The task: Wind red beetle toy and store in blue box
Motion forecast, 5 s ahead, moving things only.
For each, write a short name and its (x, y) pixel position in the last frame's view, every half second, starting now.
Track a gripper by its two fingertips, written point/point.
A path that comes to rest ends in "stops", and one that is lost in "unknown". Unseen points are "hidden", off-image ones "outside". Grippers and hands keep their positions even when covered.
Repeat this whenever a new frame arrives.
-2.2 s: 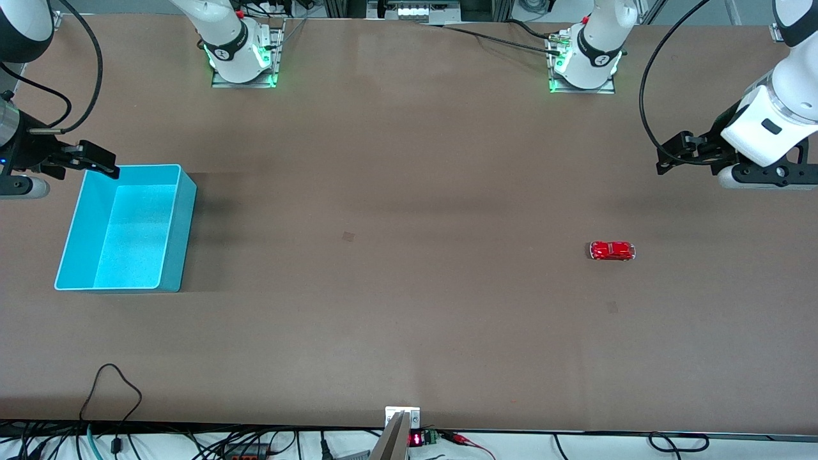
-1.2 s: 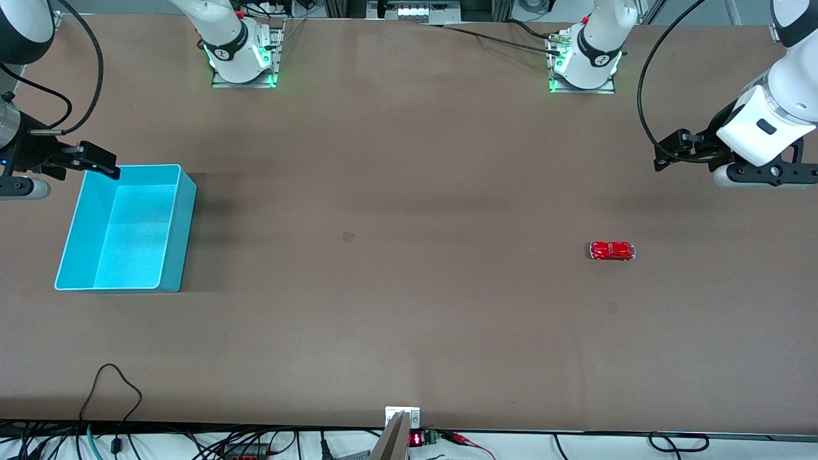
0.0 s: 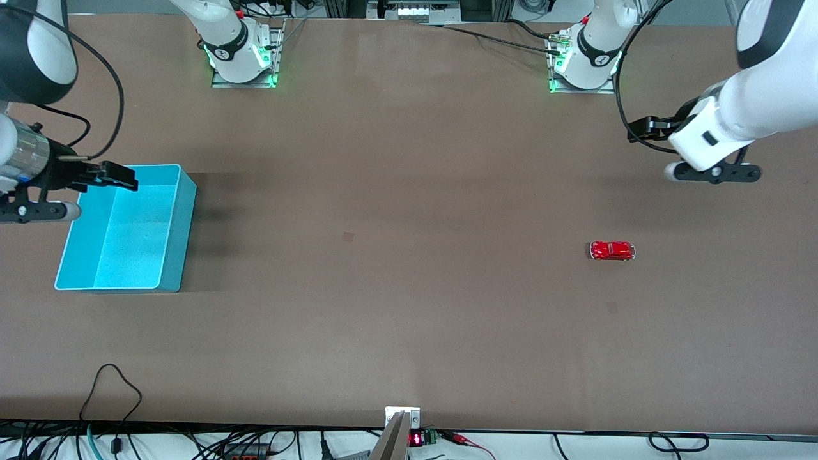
robot's left gripper: (634, 138)/(681, 139) (634, 133)/(679, 145) (648, 138)/(685, 167) (657, 151)/(681, 188) (651, 210)/(664, 248) (639, 234)/(649, 270) (624, 237)/(631, 270) (620, 232)/(625, 264) (616, 235)/(619, 258) stops
robot's right gripper: (88, 188)/(134, 186) (102, 191)/(147, 189) (103, 190)/(147, 188) (101, 190)/(145, 188) (82, 191)/(128, 193) (82, 191)/(128, 195) (77, 192)/(124, 195) (77, 192)/(124, 195) (86, 194)/(133, 196) (105, 199)/(151, 199) (110, 199)/(156, 198)

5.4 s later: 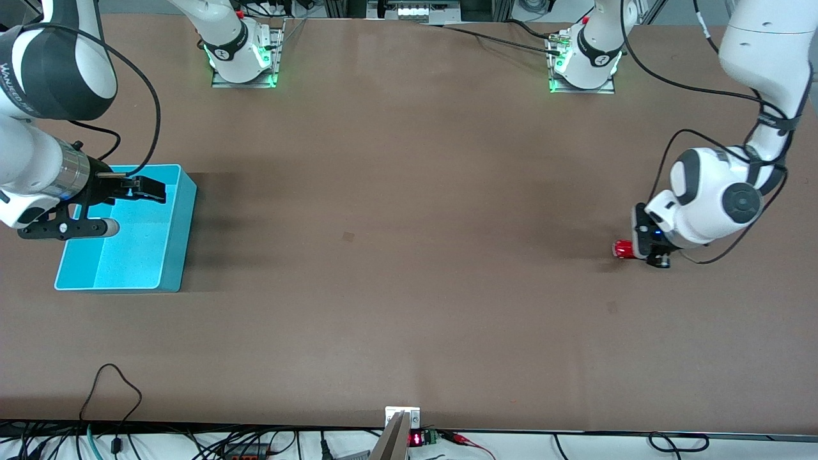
red beetle toy car: (635, 249) (654, 249) (672, 249) (650, 247) (542, 233) (396, 214) (275, 197) (226, 189) (217, 188) stops
robot's left gripper: (642, 241)/(643, 255) (676, 241)/(678, 255) (679, 241)/(680, 255) (682, 238)/(686, 267) (683, 234)/(686, 268) (681, 226)/(683, 262) (677, 219)/(679, 257) (681, 212)/(686, 252) (684, 204)/(703, 243) (664, 185)/(698, 216) (635, 180)/(675, 201)
robot's right gripper: (115, 200)/(161, 198) (116, 200)/(162, 198) (128, 198)/(174, 195) (135, 198)/(181, 194) (133, 198)/(179, 194) (134, 195)/(177, 192) (152, 199)/(190, 187) (159, 190)/(194, 174) (177, 192)/(202, 164) (197, 187)/(211, 157) (204, 194)/(217, 166)

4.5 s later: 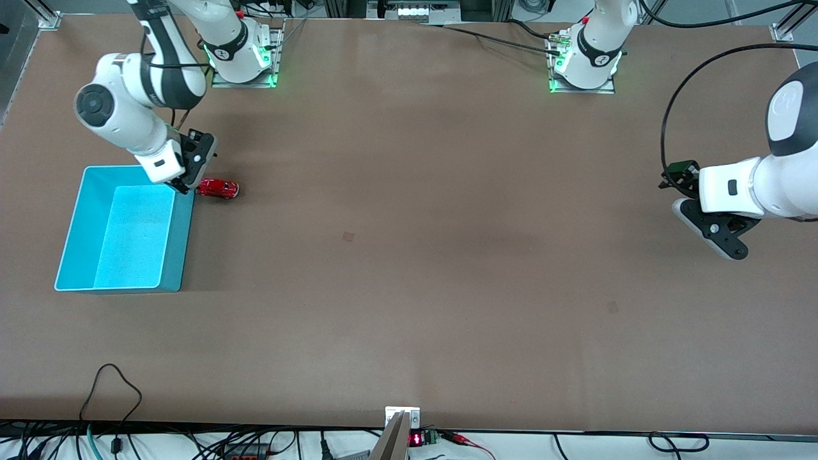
red beetle toy car: (217, 188) (217, 188) (217, 188) (217, 190) (216, 197) (200, 209) (168, 220) (146, 215) stops
robot's left gripper: (665, 185)/(698, 216) (635, 180)/(675, 201) (643, 190)/(692, 197) (657, 195)/(706, 196) (661, 173)/(709, 173) (666, 170)/(715, 173) (659, 164)/(707, 168) (662, 161)/(711, 165) (665, 156)/(714, 160) stops
robot's right gripper: (196, 187)/(211, 156) (204, 194)/(217, 166) (212, 203)/(224, 175) (215, 200)/(224, 181) (215, 200)/(221, 188) (203, 221)/(212, 208) (165, 229)/(180, 217) (119, 217)/(135, 214) (133, 210)/(146, 211) (128, 209)/(143, 211) (105, 215)/(139, 217)

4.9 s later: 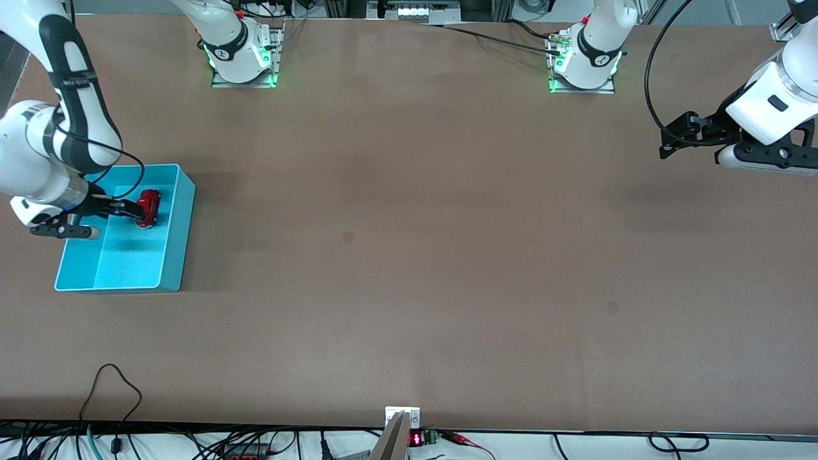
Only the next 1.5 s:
robot's right gripper: (109, 215)/(141, 217) (75, 194)/(116, 192) (56, 145)/(106, 142) (48, 147)/(100, 143)

